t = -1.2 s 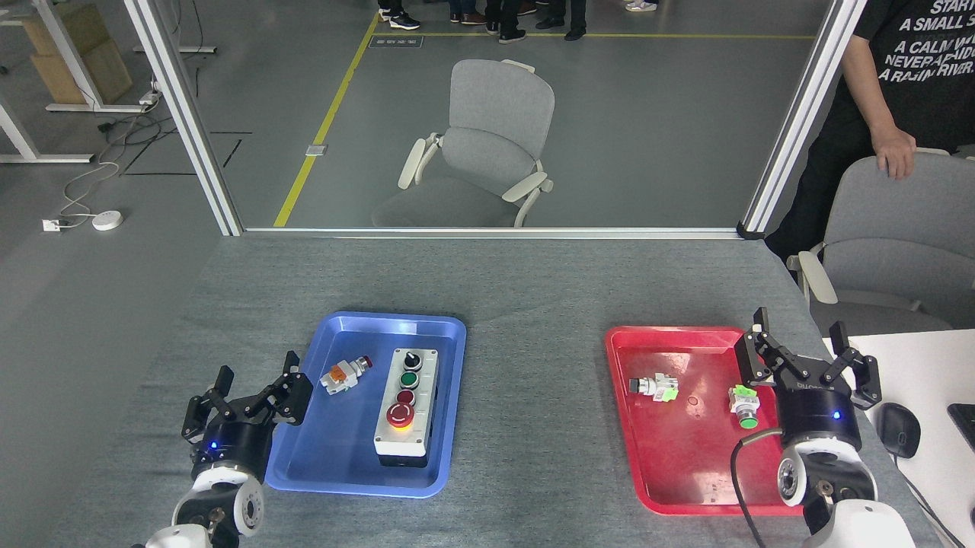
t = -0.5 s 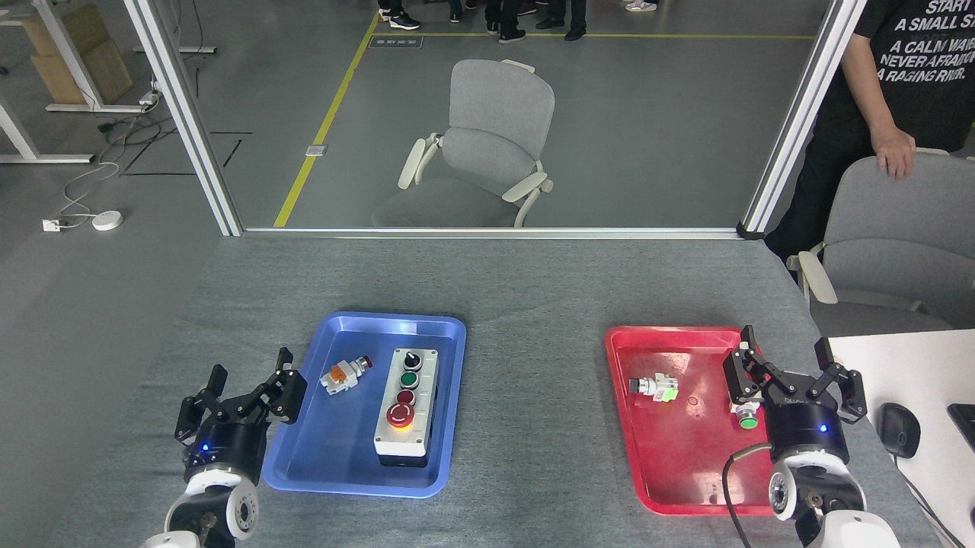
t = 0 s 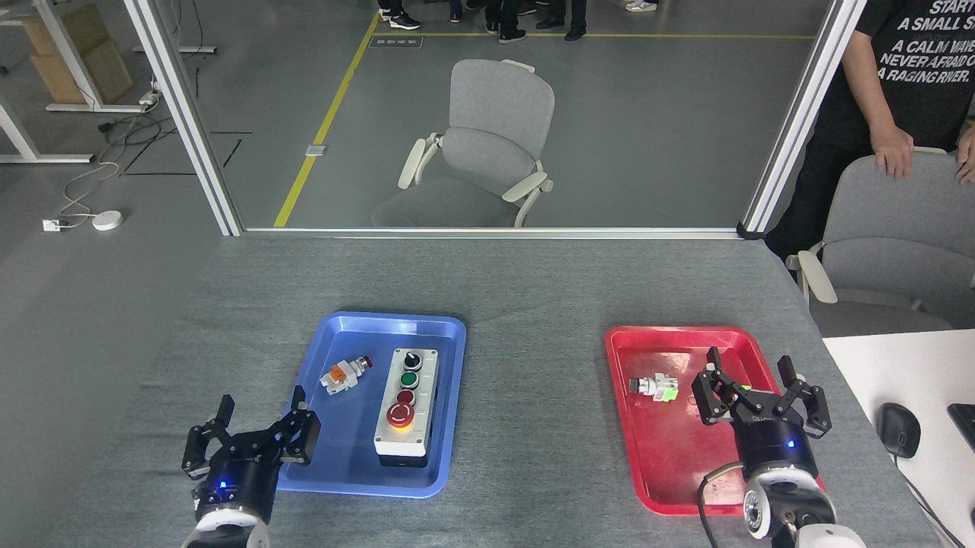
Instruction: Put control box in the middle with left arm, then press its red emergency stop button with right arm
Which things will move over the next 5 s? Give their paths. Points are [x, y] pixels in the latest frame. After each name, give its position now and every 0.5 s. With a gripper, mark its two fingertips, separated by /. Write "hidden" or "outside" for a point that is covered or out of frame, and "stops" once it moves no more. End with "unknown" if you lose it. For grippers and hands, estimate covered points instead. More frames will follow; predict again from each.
grey control box with buttons: [405, 405] [405, 405] [405, 405] [405, 405] [405, 405] [405, 405] [407, 401] [409, 386] [415, 361] [492, 378] [534, 403]
robot's left gripper: [226, 399]/[291, 388] [300, 428]/[366, 423] [346, 437]/[410, 436] [357, 441]/[419, 441] [362, 432]/[423, 434] [366, 428]/[425, 430] [373, 419]/[428, 421] [407, 406]/[407, 406] [406, 374]/[406, 374] [502, 401]/[502, 401] [526, 419]/[526, 419]
robot's right gripper: [778, 358]/[714, 351] [758, 361]/[696, 358] [743, 359]/[683, 360] [746, 361]/[686, 361] [757, 363]/[696, 360] [777, 371]/[715, 364] [775, 378]/[713, 372] [772, 390]/[710, 383] stops

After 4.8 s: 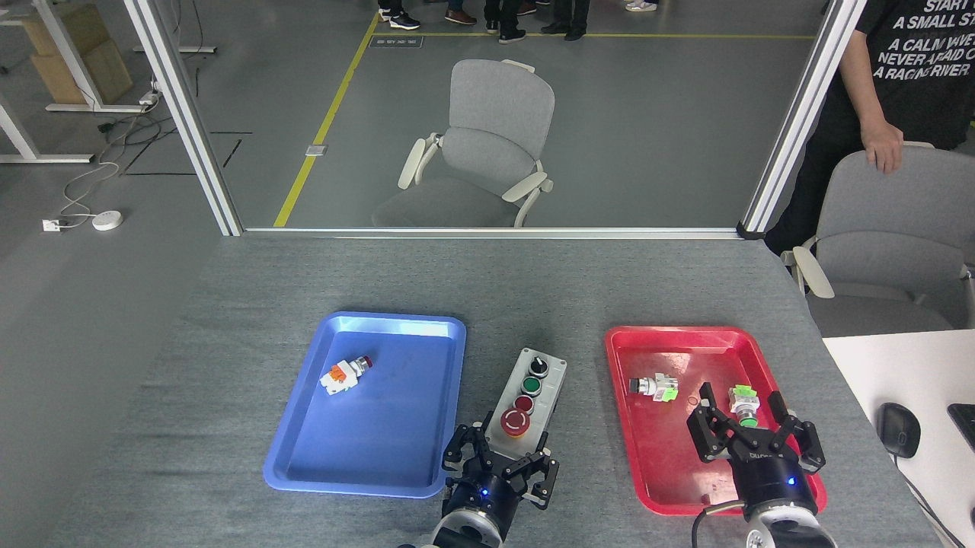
grey control box with buttons: [526, 405] [547, 400] [559, 415] [552, 423] stops
robot's left gripper: [516, 418]/[516, 418] [534, 412]/[534, 412] [532, 417]/[565, 434] [519, 404]/[572, 430] [455, 378]/[514, 397] [298, 349]/[359, 345] [259, 350]/[322, 340] [243, 357]/[306, 344] [241, 362]/[304, 348] stops
robot's right gripper: [769, 393]/[707, 386] [767, 395]/[705, 389] [756, 399]/[694, 395] [749, 399]/[688, 395] [691, 391]/[669, 392] [599, 412]/[599, 412] [536, 412]/[536, 412] [543, 426]/[543, 426] [550, 425]/[550, 425] [638, 396]/[626, 396] [762, 384]/[698, 381]

